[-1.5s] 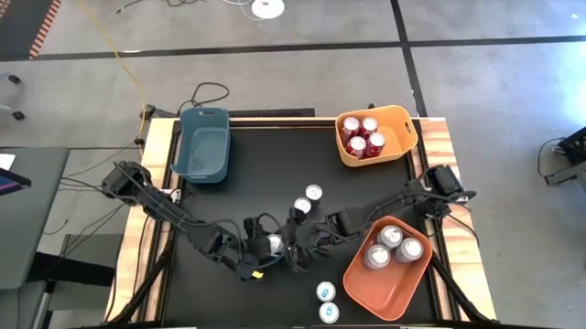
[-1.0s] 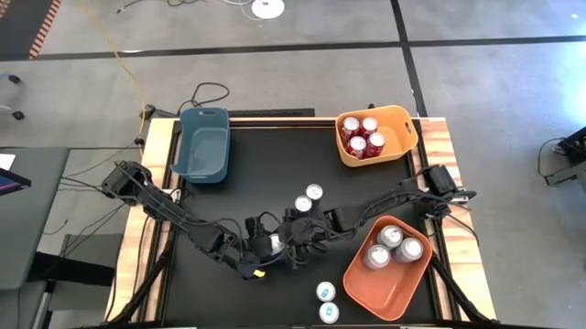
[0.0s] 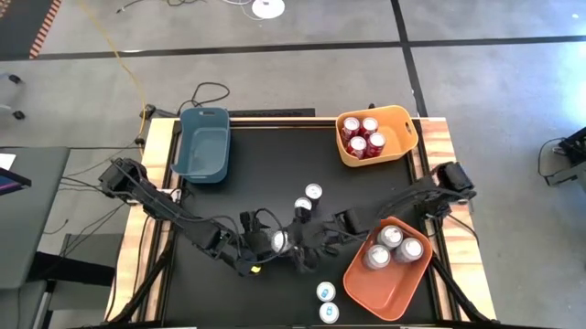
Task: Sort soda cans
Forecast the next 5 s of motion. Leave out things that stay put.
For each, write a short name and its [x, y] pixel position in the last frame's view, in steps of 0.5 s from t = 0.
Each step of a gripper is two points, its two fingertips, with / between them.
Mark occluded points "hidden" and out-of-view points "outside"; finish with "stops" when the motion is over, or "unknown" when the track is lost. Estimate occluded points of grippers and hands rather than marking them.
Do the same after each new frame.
wide silver soda can: [280, 242] [321, 256] [361, 270] [390, 278] [399, 275] [399, 268] [394, 264] stops
left gripper: [282, 232]/[274, 258] [281, 221]/[277, 246] [279, 210]/[281, 234] [278, 204]/[283, 228] [277, 207]/[283, 231] [277, 210]/[282, 232] [276, 212]/[280, 235] [277, 214]/[281, 235] [279, 215]/[283, 234] stops
right gripper: [275, 234]/[277, 253] [317, 246]/[317, 267] [359, 258]/[356, 281] [389, 265]/[384, 288] [397, 262]/[391, 285] [400, 257]/[390, 277] [397, 255]/[385, 273] stops

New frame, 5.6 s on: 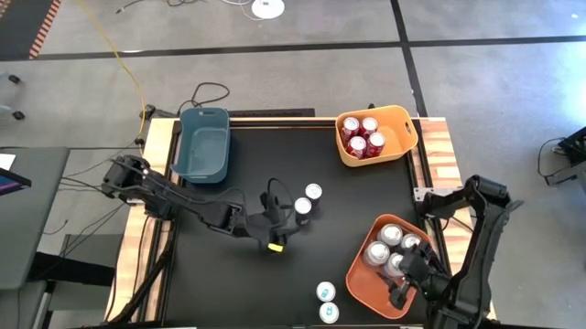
slim dark can: [302, 210] [304, 207] [304, 205] [269, 177] [211, 122] [208, 118] [211, 123] [215, 125] stops
left gripper: [297, 205]/[300, 228] [304, 194]/[309, 216] [303, 194]/[309, 213] [264, 171]/[273, 187] [203, 123]/[221, 129] [201, 119]/[219, 122] [203, 123]/[221, 127] [207, 125]/[224, 128] [207, 123]/[227, 129] [204, 121]/[227, 130] [201, 119]/[228, 131]
right gripper: [403, 245]/[375, 272] [381, 234]/[357, 260] [374, 232]/[353, 257] [367, 227]/[353, 249] [360, 193]/[343, 211] [359, 186]/[340, 200] [359, 179]/[338, 194] stops

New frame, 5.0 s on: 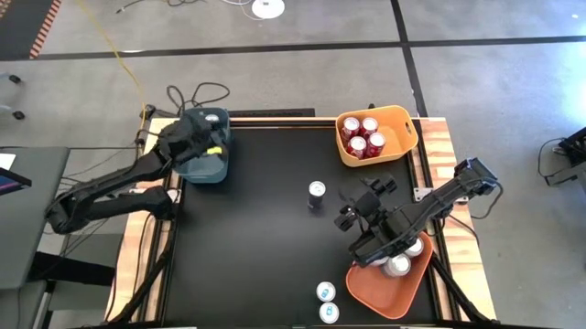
left gripper: [201, 119]/[228, 131] [252, 155]/[263, 173] [292, 175]/[297, 195] [309, 178]/[313, 199] [313, 176]/[317, 199] [313, 173]/[317, 196] [313, 171]/[318, 194] [314, 170]/[318, 193] [314, 170]/[317, 194] [315, 174]/[313, 198] [318, 172]/[319, 196]
right gripper: [360, 177]/[338, 192] [364, 190]/[346, 207] [366, 193]/[350, 212] [366, 192]/[350, 212] [366, 192]/[349, 211] [366, 191]/[349, 210] stops

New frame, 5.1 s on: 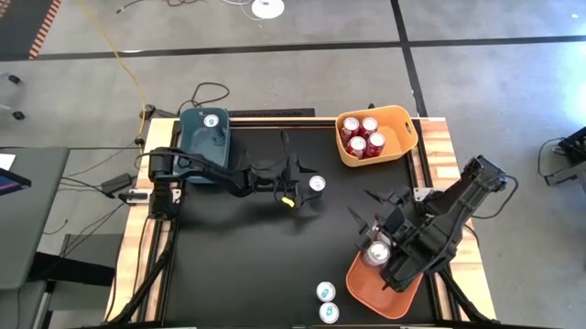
slim dark can: [316, 189] [316, 188] [294, 167] [247, 133] [218, 125] [208, 122] [196, 123] [195, 131] stops
left gripper: [319, 171]/[320, 195] [317, 175]/[321, 193] [293, 157]/[301, 174] [243, 129]/[256, 143] [211, 126]/[229, 133] [200, 125]/[218, 128] [188, 126]/[206, 127] [188, 134]/[205, 133] stops
right gripper: [364, 190]/[347, 207] [363, 189]/[346, 206] [365, 195]/[349, 213] [366, 200]/[351, 219] [365, 196]/[349, 214] stops

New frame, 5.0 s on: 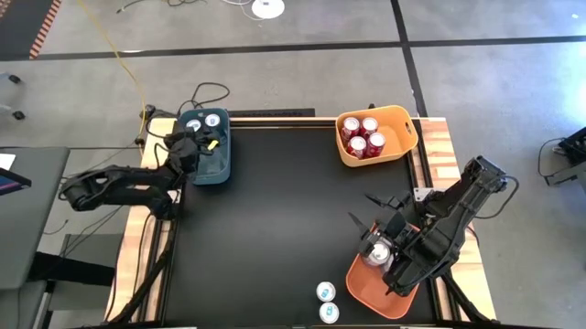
slim can with blue tab: [325, 292] [325, 292] [325, 292] [325, 292] [325, 292] [325, 292] [324, 293] [324, 288] hidden hidden [245, 160]
left gripper: [187, 135]/[210, 133] [187, 124]/[213, 128] [202, 133]/[220, 143] [231, 164]/[238, 186] [255, 196]/[255, 219] [258, 195]/[260, 218] [258, 194]/[260, 217] [258, 192]/[260, 215] [256, 190]/[259, 212] [238, 178]/[246, 198] [205, 152]/[220, 172]
right gripper: [363, 194]/[348, 212] [350, 206]/[337, 226] [333, 233]/[324, 255] [327, 254]/[322, 277] [320, 272]/[323, 300] [317, 273]/[323, 301] [315, 279]/[323, 303] [315, 278]/[323, 298] [308, 268]/[316, 288] [284, 231]/[290, 249] [239, 154]/[243, 170]

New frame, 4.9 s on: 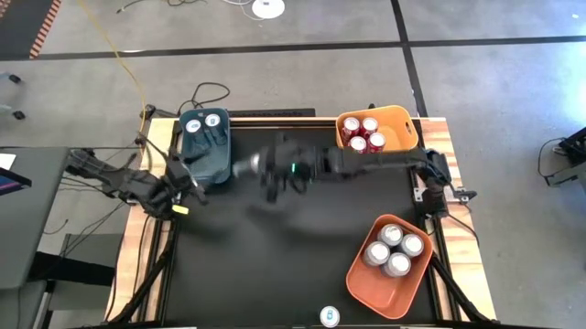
slim dark can: [215, 129] [215, 129] [215, 129] [215, 129] [215, 129] [226, 131] [247, 139] [271, 147] [278, 149] [285, 150] hidden
slim dark can: [197, 134] [197, 134] [197, 134] [197, 134] [197, 134] [207, 137] [228, 143] [252, 150] [261, 152] [269, 153] [272, 154]
slim can with blue tab: [246, 166] [238, 137] [242, 135] [273, 142] [278, 143] [288, 148] [301, 149] [313, 148] [312, 153] [312, 159] [298, 159]
blue plastic bin: [204, 146] [204, 146] [204, 146] [205, 146] [205, 146] [216, 148] [236, 156] [260, 166] [267, 167] [274, 169] [277, 169]
left gripper: [207, 154]/[223, 174] [199, 148]/[211, 164] [201, 150]/[215, 164] [201, 152]/[221, 157] [218, 164]/[226, 164] [227, 168]/[235, 168] [244, 178]/[251, 179] [263, 188]/[270, 190] [265, 182]/[273, 190] [267, 175]/[277, 190] [254, 169]/[269, 183]
right gripper: [241, 160]/[244, 175] [233, 133]/[240, 147] [235, 131]/[244, 145] [266, 139]/[277, 153] [271, 142]/[283, 154] [280, 147]/[293, 158] [293, 148]/[307, 159] [305, 147]/[318, 158] [305, 151]/[316, 164] [305, 155]/[314, 169] [292, 155]/[299, 170]

